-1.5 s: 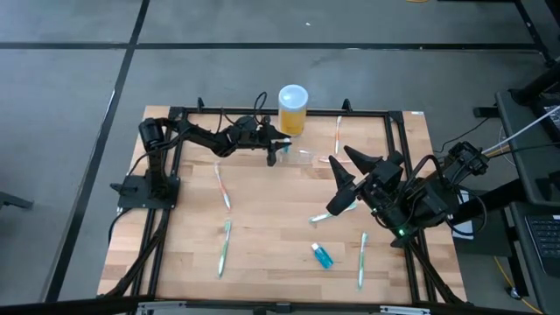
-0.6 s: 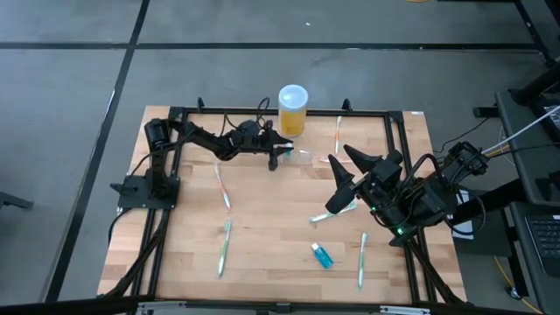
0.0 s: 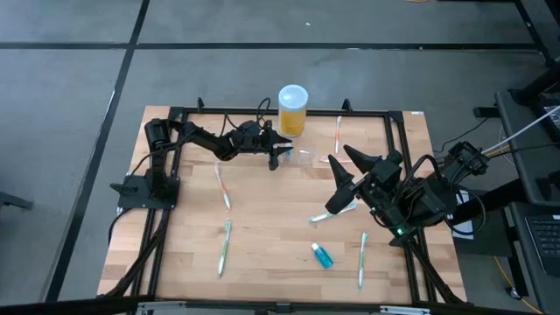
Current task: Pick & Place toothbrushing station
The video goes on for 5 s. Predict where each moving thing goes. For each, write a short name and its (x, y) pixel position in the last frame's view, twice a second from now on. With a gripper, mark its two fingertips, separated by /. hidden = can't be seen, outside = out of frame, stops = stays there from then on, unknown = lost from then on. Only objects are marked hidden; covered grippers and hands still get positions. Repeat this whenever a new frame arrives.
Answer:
robot's left gripper: (292, 143)/(293, 148) (292, 142)/(293, 148) (293, 138)/(295, 144) (269, 135)/(271, 142) (243, 157)/(244, 164) (221, 137)/(224, 145) (222, 153)/(227, 158) (229, 159)/(234, 164) (229, 157)/(233, 162) (227, 157)/(232, 162) (225, 155)/(229, 160)
robot's right gripper: (330, 155)/(344, 146) (330, 157)/(344, 148) (329, 158)/(344, 148) (331, 185)/(344, 172) (316, 220)/(321, 209) (311, 225)/(316, 214) (330, 249)/(336, 241) (317, 247)/(325, 238) (310, 251)/(318, 241) stops

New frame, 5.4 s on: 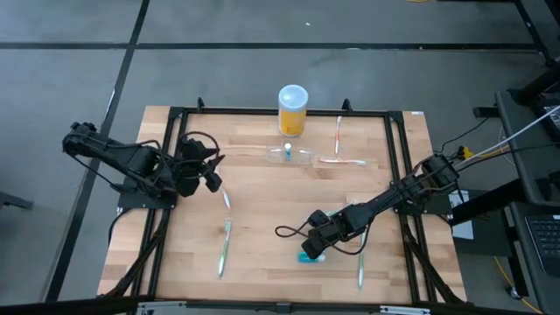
small blue bottle with white cap: (311, 257) (306, 258) (307, 259) hidden hidden hidden (325, 240) stops
robot's left gripper: (220, 150)/(224, 155) (218, 148)/(222, 153) (214, 155)/(218, 160) (215, 160)/(219, 165) (214, 159)/(219, 164) (214, 156)/(218, 160) (214, 156)/(218, 161) (216, 157)/(220, 161) (222, 160)/(226, 164) (225, 162)/(229, 167) (225, 163)/(229, 168)
robot's right gripper: (316, 246)/(320, 243) (304, 243)/(308, 239) (319, 277)/(314, 268) (300, 273)/(297, 267) (305, 249)/(304, 244) (301, 217)/(301, 214) (311, 231)/(310, 227) (325, 231)/(325, 227) (322, 231)/(322, 228) (319, 240)/(320, 228) (319, 245)/(320, 234)

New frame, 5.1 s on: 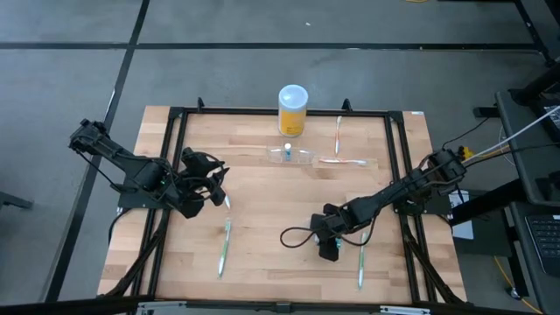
small blue bottle with white cap: (328, 242) (329, 241) hidden hidden hidden (298, 146) stops
robot's right gripper: (319, 245)/(320, 233) (317, 238)/(318, 230) (307, 225)/(309, 220) (276, 184)/(278, 178) (304, 145)/(304, 140) (296, 136)/(296, 132) (290, 133)/(290, 128) (292, 136)/(292, 132) (292, 136)/(292, 131) (291, 140)/(291, 136) (298, 134)/(303, 133)

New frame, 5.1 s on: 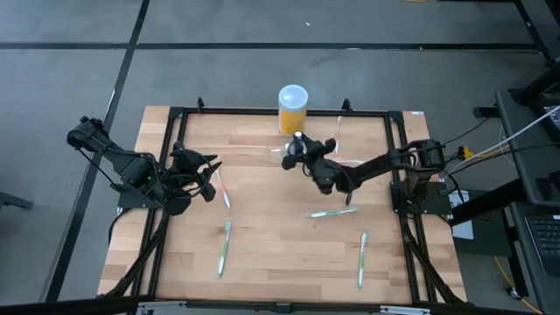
small blue bottle with white cap: (297, 144) (300, 141) (273, 181) (279, 200) (277, 200) (278, 201) (281, 197) (282, 193) (278, 191) (274, 189) (272, 185)
robot's left gripper: (218, 156)/(222, 162) (218, 157)/(222, 162) (219, 166)/(223, 171) (241, 184)/(244, 195) (270, 192)/(271, 204) (283, 190)/(283, 202) (280, 190)/(280, 201) (281, 188)/(280, 199) (281, 183)/(281, 194) (281, 183)/(280, 193) (272, 181)/(270, 192)
robot's right gripper: (296, 134)/(301, 133) (299, 131)/(305, 130) (271, 170)/(273, 166) (278, 193)/(276, 187) (278, 192)/(276, 186) (278, 193)/(276, 187) (279, 191)/(276, 185) (282, 184)/(279, 177) (276, 181)/(273, 173) stops

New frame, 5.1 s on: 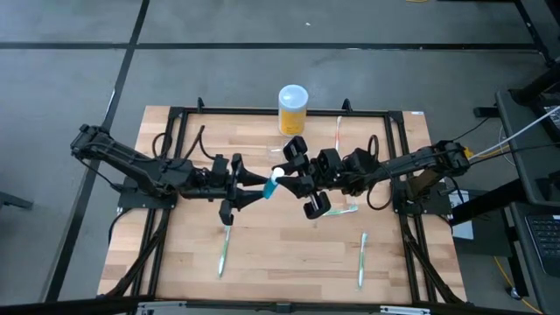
small blue bottle with white cap: (272, 184) (272, 181) (269, 180) (267, 178) (271, 167) (285, 150) (299, 145) (297, 143) (295, 142) (295, 145) (296, 150)
robot's left gripper: (269, 180)/(268, 191) (267, 176)/(266, 188) (262, 173)/(261, 185) (254, 163)/(256, 173) (236, 154)/(239, 165) (231, 154)/(235, 164) (231, 149)/(236, 158) (233, 150)/(238, 160) stops
robot's right gripper: (275, 179)/(272, 172) (274, 178)/(272, 171) (274, 177)/(271, 169) (273, 177)/(270, 170) (265, 158)/(264, 151) (290, 139)/(289, 134) (298, 138)/(299, 134) (298, 136)/(298, 131) (294, 137)/(294, 133) (293, 139)/(293, 135) (295, 143)/(296, 139)

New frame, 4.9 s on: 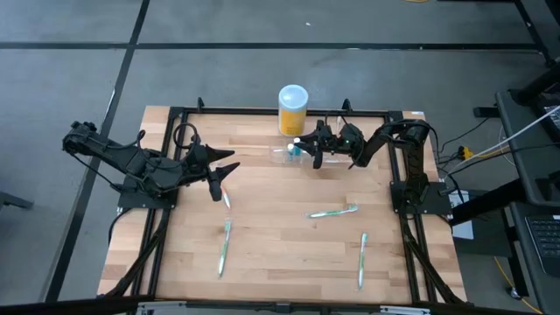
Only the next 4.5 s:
orange and white toothbrush: (222, 186) (222, 186) (222, 186) (222, 186) (222, 186) (222, 186) (222, 186) (230, 178) (250, 158) (266, 138)
robot's left gripper: (235, 152)/(240, 162) (235, 152)/(240, 162) (235, 152)/(240, 162) (216, 148)/(223, 155) (192, 168)/(203, 168) (203, 167)/(216, 166) (208, 165)/(220, 164) (215, 166)/(224, 165) (240, 155)/(240, 155) (268, 121)/(268, 121)
robot's right gripper: (295, 143)/(296, 139) (295, 145)/(296, 139) (294, 144)/(295, 140) (301, 130)/(301, 125) (310, 143)/(308, 139) (356, 158)/(351, 152) (377, 166)/(371, 159) (376, 164)/(370, 157) stops

